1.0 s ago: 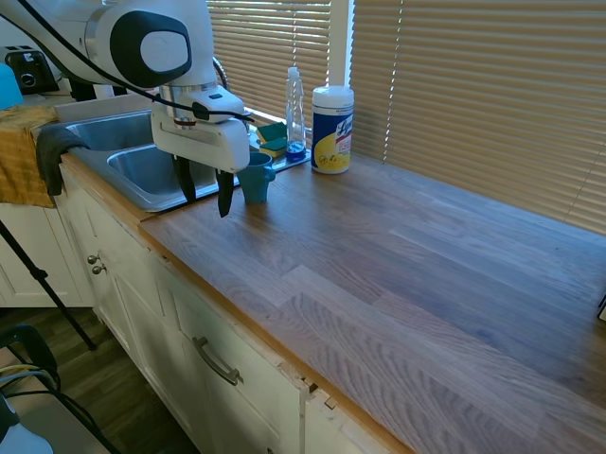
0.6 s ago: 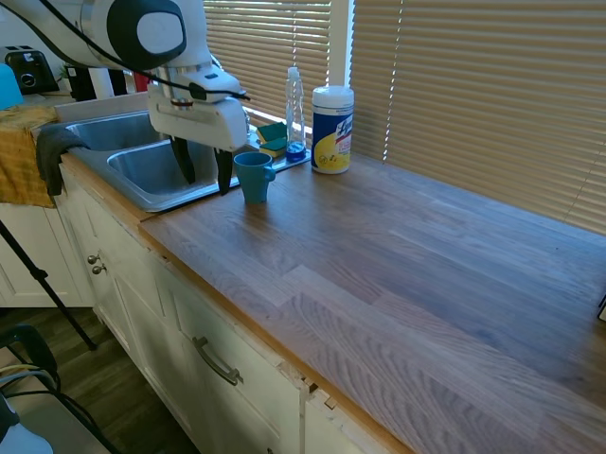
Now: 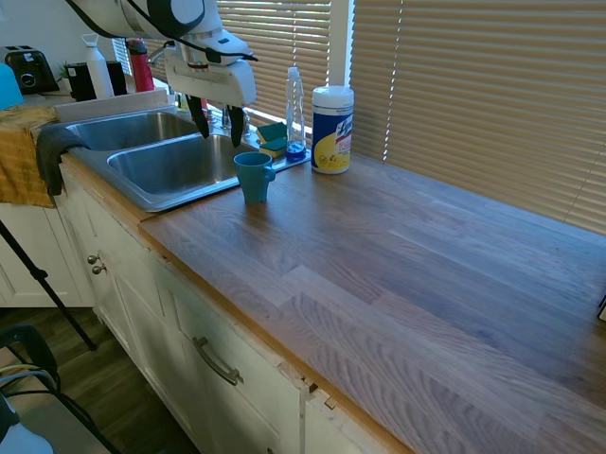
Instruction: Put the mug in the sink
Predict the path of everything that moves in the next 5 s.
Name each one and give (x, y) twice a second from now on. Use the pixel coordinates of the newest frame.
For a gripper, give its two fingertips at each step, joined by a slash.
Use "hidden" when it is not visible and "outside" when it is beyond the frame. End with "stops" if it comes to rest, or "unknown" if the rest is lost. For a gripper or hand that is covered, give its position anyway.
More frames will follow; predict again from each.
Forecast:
teal mug: (254, 177) (254, 177) (254, 177) (254, 177) (259, 175) (247, 158) (233, 171) (220, 187) (220, 201) hidden hidden
robot gripper: (206, 138)/(236, 148) (230, 163)/(255, 170) (236, 174)/(259, 180) (238, 176)/(252, 180) (242, 174)/(249, 176) (231, 155)/(238, 157) (218, 169)/(225, 171) (205, 184)/(211, 186) (206, 200)/(213, 202) (207, 203)/(219, 206) (205, 191)/(223, 196)

